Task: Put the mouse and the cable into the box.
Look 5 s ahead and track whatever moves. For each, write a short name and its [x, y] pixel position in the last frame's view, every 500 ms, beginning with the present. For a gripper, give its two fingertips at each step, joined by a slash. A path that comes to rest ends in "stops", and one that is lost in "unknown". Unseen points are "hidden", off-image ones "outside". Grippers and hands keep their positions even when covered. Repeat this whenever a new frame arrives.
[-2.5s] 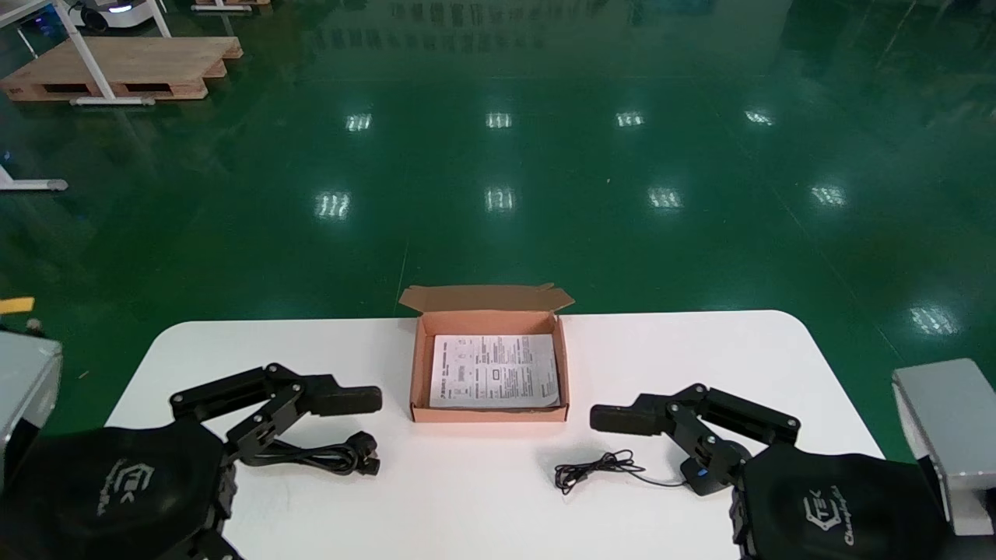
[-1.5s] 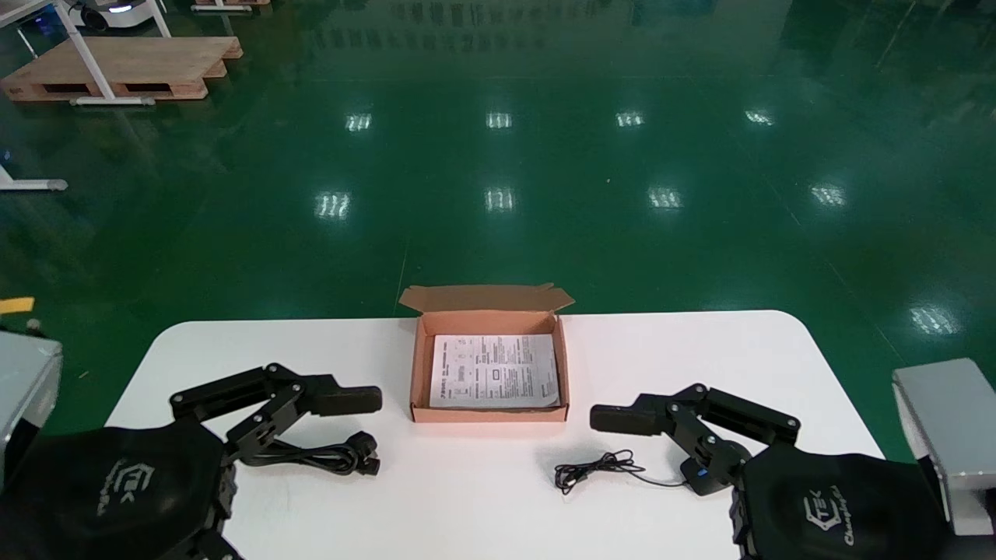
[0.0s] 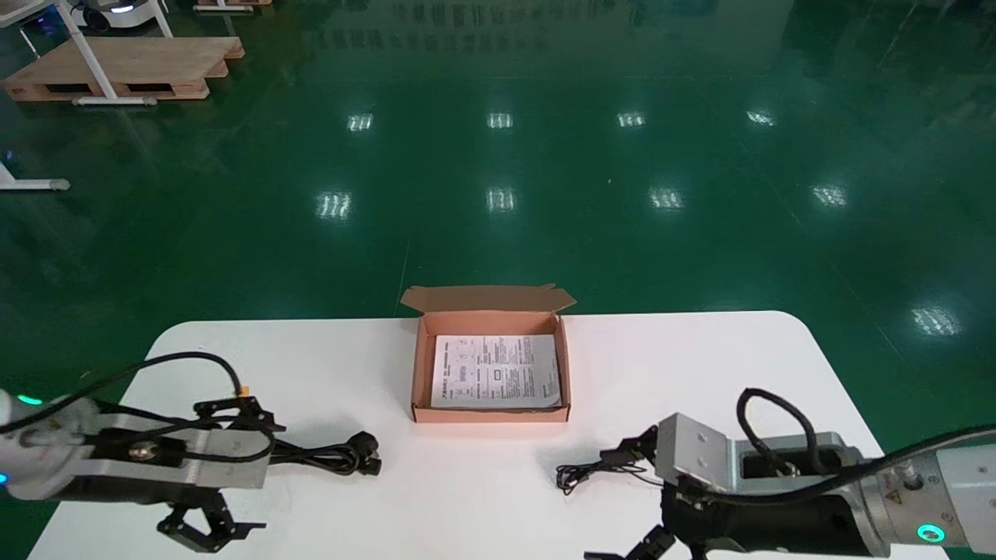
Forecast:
black power cable: [314, 454] [314, 454] [314, 454] [314, 454] [314, 454] [314, 454] [315, 453] [318, 446] [305, 440] [288, 325] [482, 303]
black wired mouse: [700, 471] [700, 471] [700, 471] [700, 471] [700, 471] [700, 471] [700, 471] [700, 471] [702, 473] [747, 426] [665, 215]
robot's left gripper: [262, 517]/[283, 444] [277, 503]/[294, 441] [298, 478]/[313, 420] [301, 474]/[315, 417] [301, 474]/[315, 417] [302, 473]/[315, 417] [305, 466]/[316, 423] [310, 455]/[315, 435] [303, 445]/[305, 437] [315, 353]/[316, 346] [457, 311]/[457, 303]
robot's right gripper: [580, 553]/[590, 469] outside/[592, 478] outside/[592, 480] [578, 520]/[590, 458] [583, 503]/[591, 446] [583, 504]/[591, 448] [581, 497]/[588, 454] [580, 485]/[583, 465] [589, 476]/[590, 469] [678, 350]/[679, 344] [700, 212]/[702, 207]

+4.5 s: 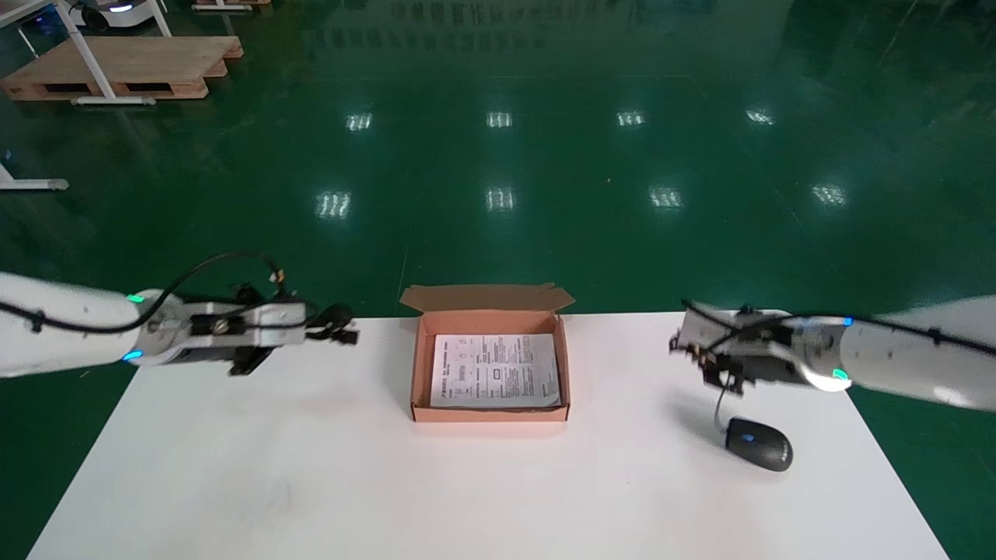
black power cable: [288, 325] [482, 303] [464, 341] [493, 335] [497, 343] [491, 358] stops
black wired mouse: [747, 426] [665, 215] [744, 311] [698, 266] [735, 308] [703, 308] [636, 324] [545, 352] [472, 374] stops
robot's left gripper: [315, 353]/[316, 346] [457, 311]/[457, 303] [456, 323]/[457, 315] [489, 329]/[490, 322] [491, 334]/[493, 325] [442, 311]/[443, 288] [290, 269]/[277, 226] [277, 273]/[261, 223] [275, 274]/[258, 222] [275, 274]/[258, 223] [299, 343]/[276, 297]
robot's right gripper: [678, 350]/[679, 344] [700, 212]/[702, 207] [700, 213]/[702, 207] [700, 214]/[702, 208] [699, 214]/[701, 208] [682, 221]/[684, 215] [584, 222]/[585, 216] [464, 267]/[464, 261] [472, 318]/[471, 313] [474, 324]/[473, 314] [473, 383]/[477, 354]

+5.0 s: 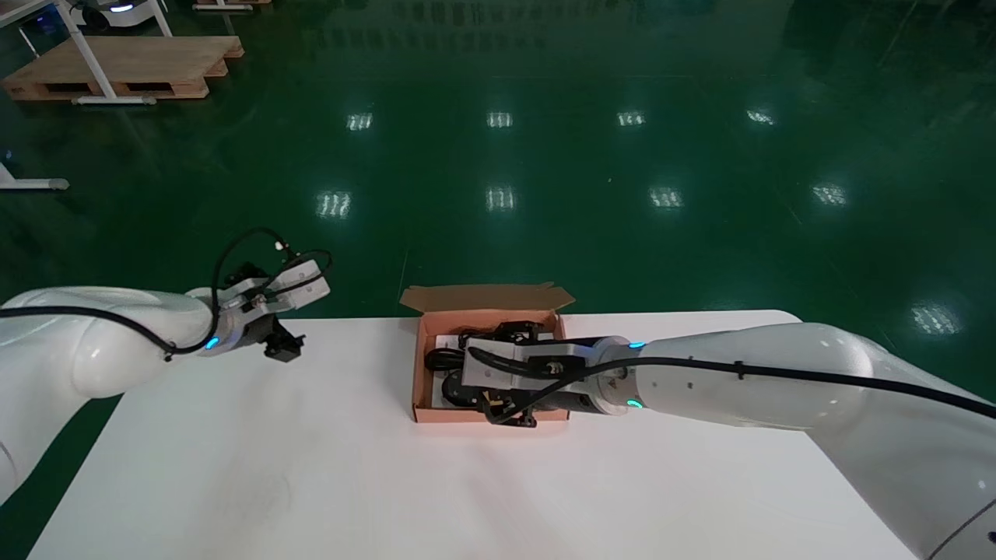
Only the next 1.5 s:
robot's left gripper: [299, 343]/[276, 297] [361, 427]/[332, 386] [412, 450]/[383, 403] [406, 481]/[391, 395]
robot's right gripper: [473, 383]/[477, 354] [472, 438]/[490, 382] [496, 468]/[522, 392] [565, 533]/[580, 417]

